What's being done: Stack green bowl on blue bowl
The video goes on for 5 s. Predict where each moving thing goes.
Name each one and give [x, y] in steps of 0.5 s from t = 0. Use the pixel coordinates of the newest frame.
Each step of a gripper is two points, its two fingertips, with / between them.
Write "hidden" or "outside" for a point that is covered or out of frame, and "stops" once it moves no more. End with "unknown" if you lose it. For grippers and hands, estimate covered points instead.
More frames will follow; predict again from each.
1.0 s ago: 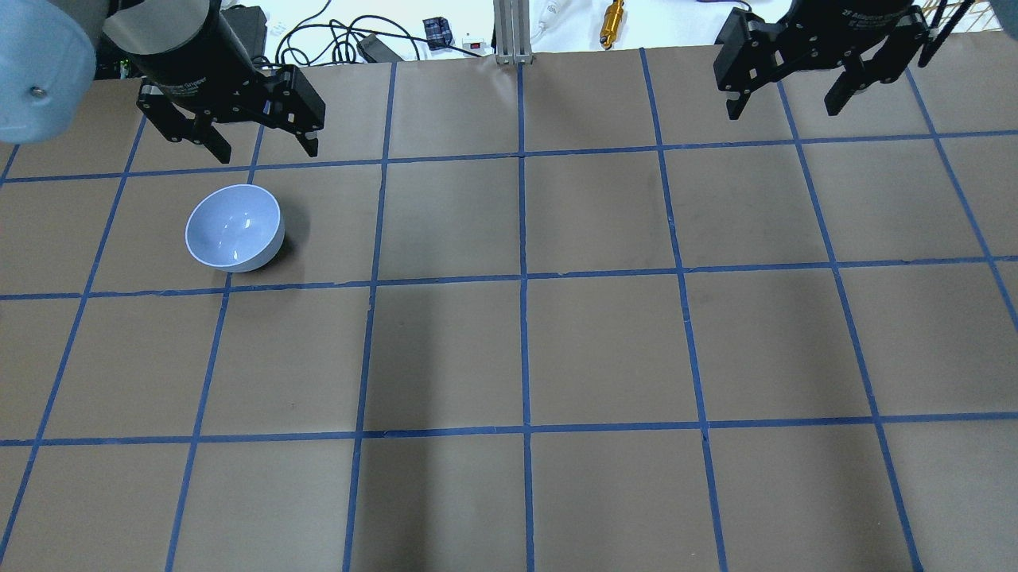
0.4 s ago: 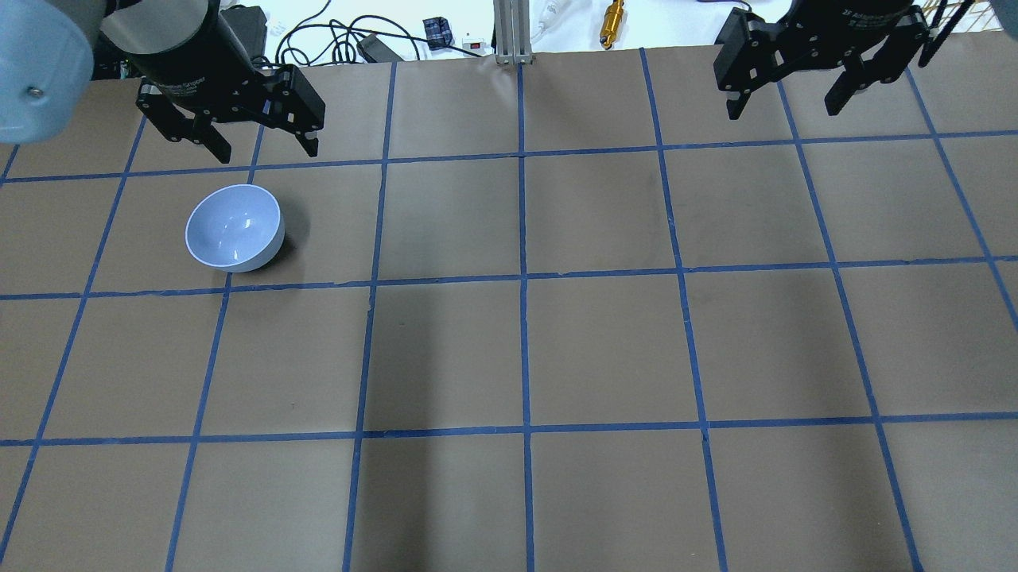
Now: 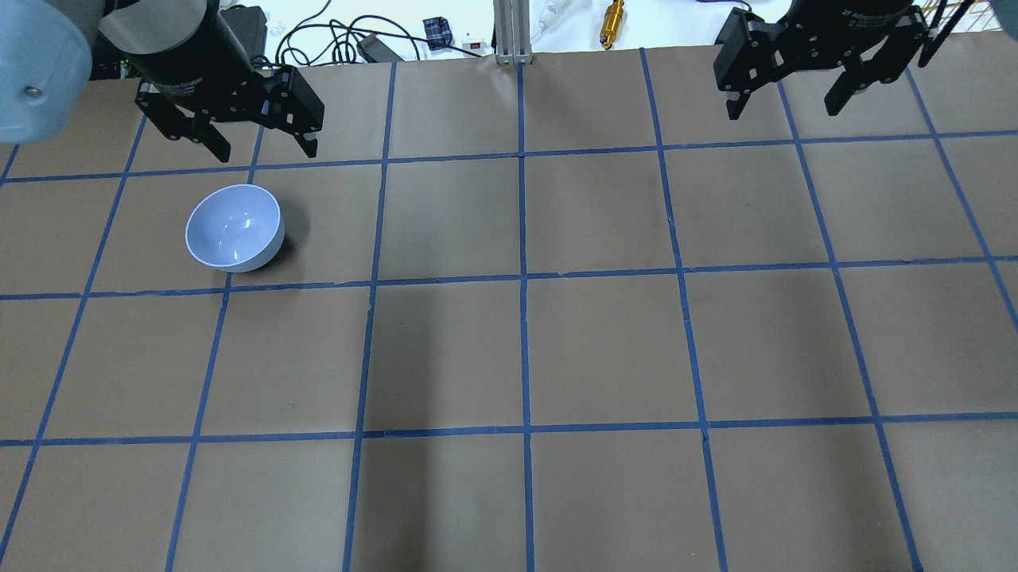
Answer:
robot's left gripper: [232, 155]/[311, 151] [172, 170]/[251, 170] [12, 200]/[70, 221] outside outside outside outside outside outside outside outside

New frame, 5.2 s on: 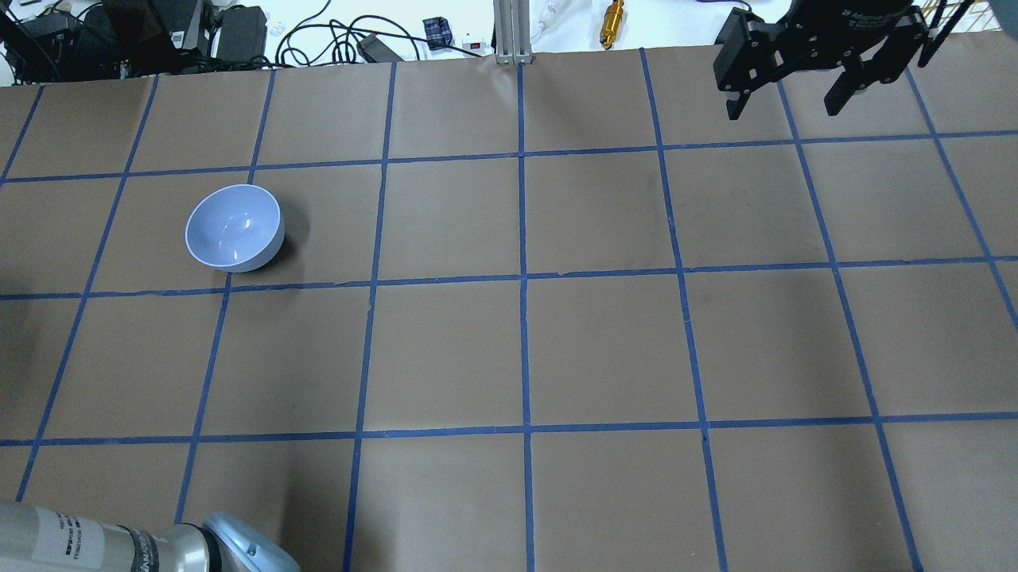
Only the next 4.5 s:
green bowl: hidden hidden [63, 177] [186, 192] [207, 204] [225, 216] stops
robot's left gripper: outside outside [63, 227]/[61, 233] [176, 239]/[175, 244] [206, 251]/[205, 256] [214, 253]/[213, 260] [201, 216]/[196, 266] [134, 172]/[140, 233] [126, 160]/[170, 204] [211, 165]/[281, 186]

